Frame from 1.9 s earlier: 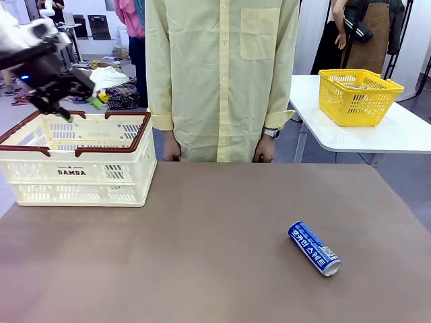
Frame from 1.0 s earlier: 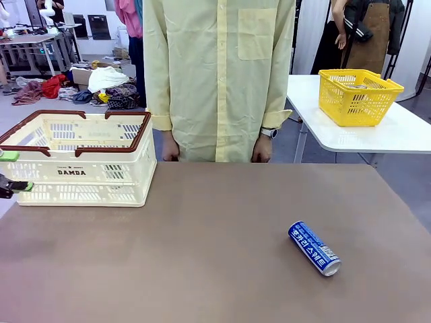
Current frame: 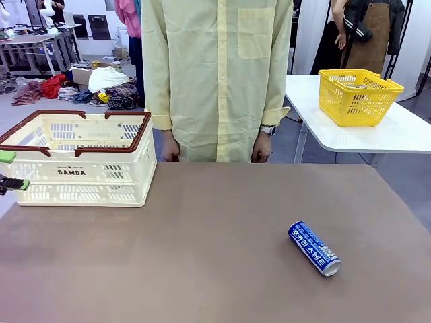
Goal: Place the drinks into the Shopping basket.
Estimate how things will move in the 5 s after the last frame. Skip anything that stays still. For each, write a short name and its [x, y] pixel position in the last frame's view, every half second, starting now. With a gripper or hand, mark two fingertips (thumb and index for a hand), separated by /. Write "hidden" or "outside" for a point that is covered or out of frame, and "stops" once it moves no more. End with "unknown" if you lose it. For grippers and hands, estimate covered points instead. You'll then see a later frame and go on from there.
robot's right gripper: outside outside [387, 206]/[371, 179] [316, 224]/[289, 217] [331, 218]/[300, 213] [353, 215]/[314, 214] [341, 225]/[307, 230] [335, 230]/[313, 244] [329, 227]/[304, 238] [323, 241]/[299, 253] [317, 247]/[300, 256]

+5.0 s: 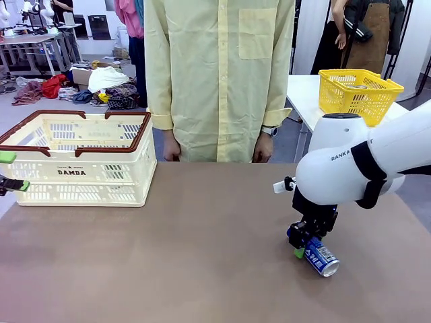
blue Pocari Sweat can: [313, 249] [314, 246] [293, 209] [210, 223] [172, 246] [173, 250] [178, 248] [176, 249] [181, 248] stops
robot's right gripper: [317, 247]/[300, 256] [316, 248]/[301, 254] [310, 213]/[291, 213] [216, 219]/[195, 215] [177, 253]/[157, 249] [178, 255]/[158, 252] [184, 254]/[163, 251] [195, 249]/[162, 244] [210, 230]/[176, 223] [318, 224]/[288, 203] [407, 219]/[410, 184]

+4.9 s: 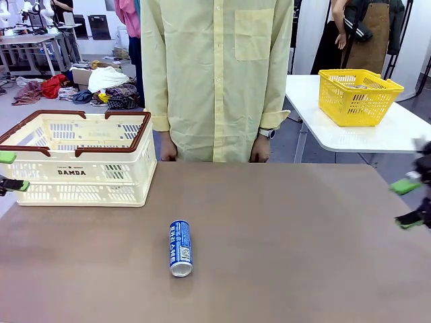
robot's left gripper: [12, 161]/[26, 185] [12, 161]/[26, 185] [12, 161]/[26, 185] [59, 154]/[52, 181] [166, 193]/[125, 202] [176, 206]/[134, 206] [183, 218]/[142, 219] [192, 244]/[154, 250] [192, 242]/[158, 247] [201, 246]/[167, 250] [193, 249]/[171, 252]
robot's right gripper: [399, 225]/[392, 192] [401, 205]/[426, 180] [407, 207]/[430, 177] stops

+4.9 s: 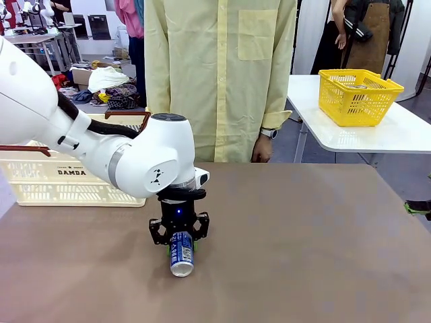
blue Pocari Sweat can: [181, 248] [180, 242] [164, 220] [139, 192] [115, 165] [67, 119] [57, 126] [55, 128] [61, 131] [68, 137] [74, 144]
hand on the right: [253, 161]/[261, 164] [253, 161]/[261, 164] [253, 161]/[261, 164] [253, 161]/[260, 163] [250, 159]/[256, 162] [248, 156]/[253, 159] [246, 157]/[251, 160] [246, 157]/[251, 160] [247, 157]/[252, 160] stops
robot's left gripper: [194, 248]/[170, 251] [192, 249]/[172, 251] [182, 224]/[160, 224] [149, 196]/[125, 191] [145, 189]/[122, 185] [82, 119]/[61, 117] [70, 134]/[51, 135] [70, 133]/[51, 133] [74, 129]/[56, 129] [84, 141]/[66, 141] [91, 151]/[75, 151]

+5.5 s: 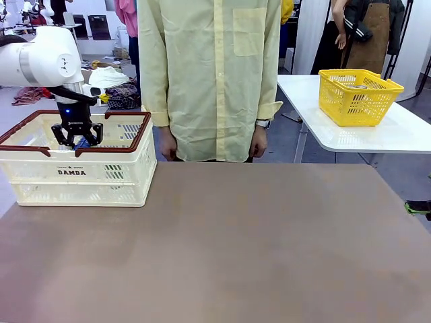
blue Pocari Sweat can: [80, 151] [88, 172] [92, 183] stops
green soda can: [349, 101] [349, 101] [349, 101] [349, 101] [349, 101] [349, 83] [357, 71] [273, 140] [172, 223] [141, 246] [141, 246]
hand on the left: [174, 159]/[170, 161] [203, 161]/[197, 164] [222, 162]/[215, 166] [222, 161]/[215, 165] [221, 160]/[215, 164] [223, 161]/[216, 165] [217, 161]/[210, 166] [190, 150]/[185, 154] [164, 140]/[162, 143] outside [173, 151]/[170, 154]
hand on the right: [251, 155]/[256, 157] [265, 129]/[272, 132] [298, 97]/[308, 100] [340, 79]/[350, 80] [345, 87]/[354, 87] [343, 76]/[351, 78] [349, 66]/[360, 62] [265, 135]/[278, 142] [160, 219]/[180, 239] [157, 211]/[175, 222] [226, 153]/[232, 158]
robot's left gripper: [94, 156]/[77, 156] [99, 151]/[71, 150] [97, 142]/[69, 143] [66, 80]/[41, 99] [11, 125]/[12, 152] stops

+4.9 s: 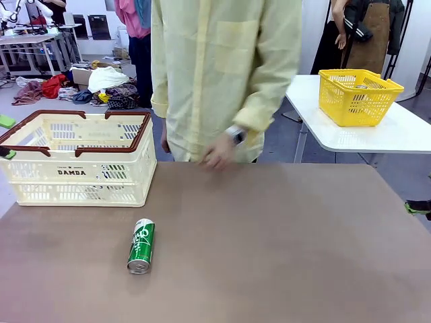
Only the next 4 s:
green soda can: [141, 246] [141, 246] [141, 246] [141, 246] [141, 246] [141, 246] [141, 246] [141, 246] [113, 227]
blue Pocari Sweat can: [360, 102] [360, 102] [360, 102] [360, 102] [360, 102] [365, 83] [329, 107] [267, 171] [240, 215]
hand on the left: [170, 150]/[167, 153] [182, 152]/[179, 156] [186, 152]/[183, 155] [189, 154]/[185, 157] [193, 158]/[188, 161] [191, 158]/[187, 161] [179, 157]/[175, 160] [171, 154]/[168, 157] [167, 152]/[165, 155]
hand on the right: [201, 162]/[208, 168] [256, 154]/[263, 157] [267, 160]/[274, 163] [307, 125]/[314, 125] [356, 80]/[366, 77] [362, 76]/[373, 71] [324, 95]/[341, 96] [263, 150]/[273, 163] [236, 191]/[245, 212]
robot's left gripper: [12, 127]/[14, 154] [33, 115]/[20, 144] [126, 172]/[87, 189] [152, 194]/[113, 207] [152, 205]/[113, 213] [162, 228]/[125, 227] [162, 253]/[128, 251] [158, 253]/[127, 252] [138, 229]/[120, 229]

